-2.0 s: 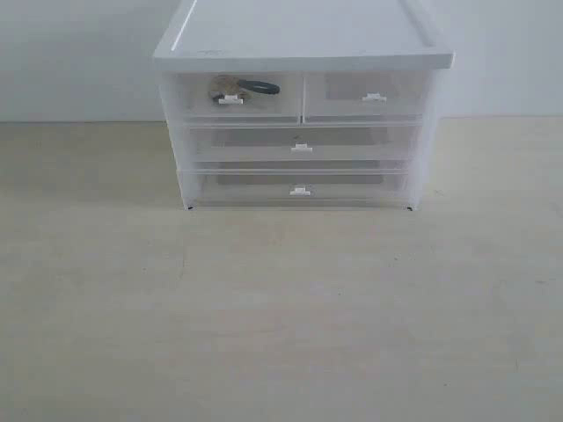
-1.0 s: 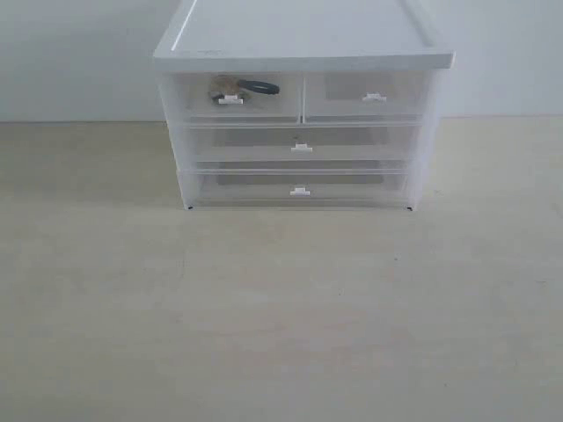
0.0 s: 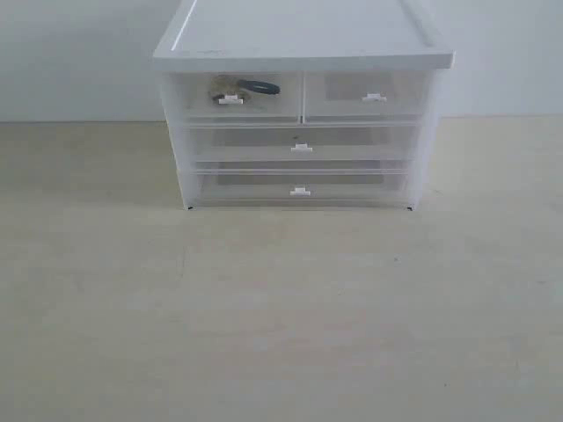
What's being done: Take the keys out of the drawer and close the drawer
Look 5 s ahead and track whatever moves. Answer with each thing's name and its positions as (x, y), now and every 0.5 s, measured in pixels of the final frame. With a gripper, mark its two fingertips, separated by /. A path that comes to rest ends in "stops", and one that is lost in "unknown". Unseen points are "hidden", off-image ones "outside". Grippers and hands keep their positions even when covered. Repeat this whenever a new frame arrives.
robot's left gripper: outside outside outside outside outside (201, 126)/(203, 126) (210, 118)/(229, 106) (216, 115)/(235, 100) (232, 117)/(249, 101) (235, 111)/(251, 96) (236, 108)/(241, 104)
robot's right gripper: outside (432, 61)/(433, 62) (398, 101)/(398, 101) (395, 94)/(396, 94) stops

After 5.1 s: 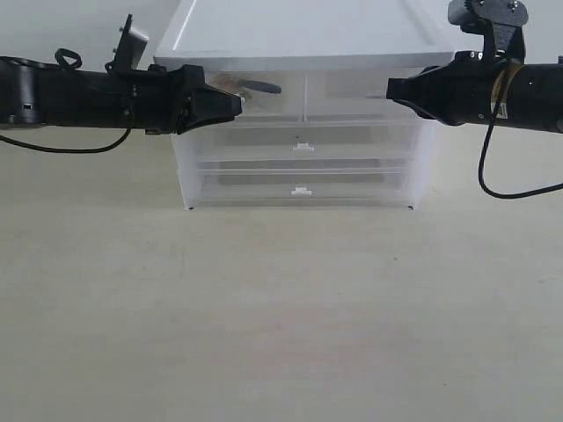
robot's left gripper: (235, 107)/(240, 103) (236, 107)/(240, 104) (237, 107)/(241, 104) (236, 103)/(237, 101) (226, 111)/(233, 107) (212, 141)/(229, 141) (188, 146)/(201, 163) (227, 129)/(229, 132) (233, 128)/(234, 131) (230, 99)/(238, 128) (235, 87)/(242, 116)

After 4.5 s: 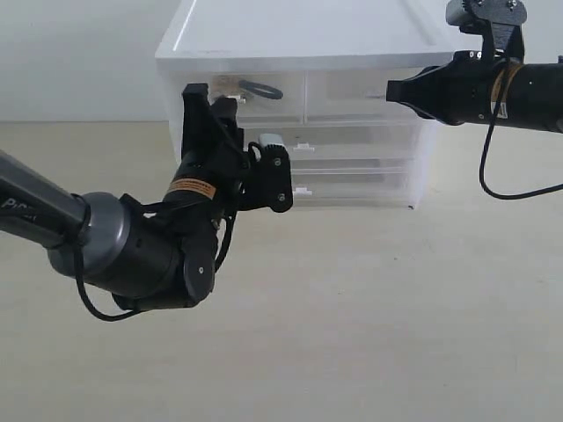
robot's left gripper: (230, 99)/(238, 128) (235, 87)/(242, 116) (234, 71)/(243, 100) (232, 77)/(240, 106) (230, 77)/(238, 106) (239, 94)/(240, 97) (236, 93)/(237, 96) (233, 109)/(233, 112) (220, 106)/(221, 110) (196, 113)/(199, 116) (222, 131)/(225, 132)

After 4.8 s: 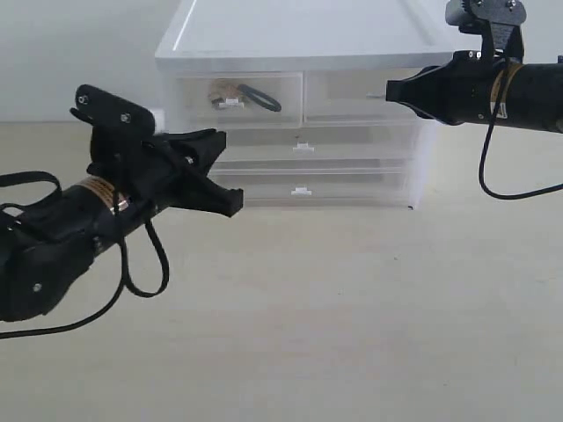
robot's left gripper: (217, 135)/(220, 136) (184, 125)/(186, 123) (211, 132)/(219, 112) (209, 124)/(219, 103) (214, 129)/(222, 106) (231, 117)/(237, 94) (232, 105)/(238, 80) (232, 104)/(238, 83) (233, 101)/(234, 98) (234, 102)/(235, 98) (236, 114)/(236, 112)

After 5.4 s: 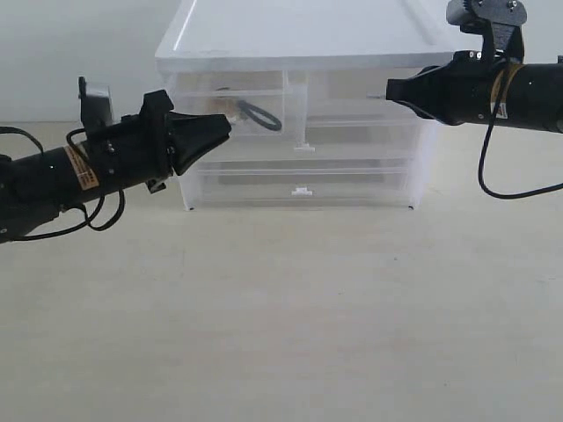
keys with gold rings and dark strap: (241, 110) (236, 120) stops
small clear plastic drawer: (237, 110) (230, 118) (227, 121) stops
robot's left gripper: (230, 125)/(231, 122) (221, 144)/(222, 141) (224, 151)/(225, 149) (193, 195)/(194, 195) (176, 195)/(178, 195) (119, 175)/(122, 175) (85, 147)/(88, 147) (89, 157)/(92, 157) stops
robot's right gripper: (392, 92)/(392, 92) (392, 92)/(392, 92) (392, 92)/(392, 92) (369, 100)/(408, 102) (382, 98)/(425, 105) (343, 90)/(367, 94) outside outside outside outside (304, 53)/(347, 38)

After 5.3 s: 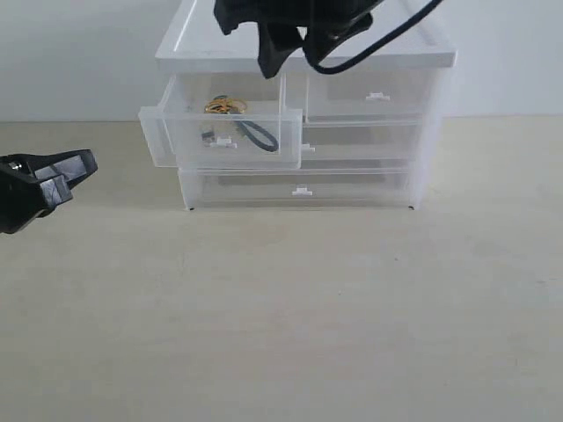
keys with gold rings and dark strap: (236, 123) (236, 123) (235, 124) (234, 125) (233, 126) (232, 128) (232, 131) (228, 101) (223, 50) (176, 49) (217, 51)
robot's right gripper: (266, 68)/(307, 57) (206, 83)/(246, 80) (191, 97)/(228, 95) (198, 108)/(233, 104) (203, 120)/(237, 114) (203, 126)/(237, 120) (227, 127)/(234, 126) (230, 101)/(236, 98) (204, 14)/(212, 12) outside outside

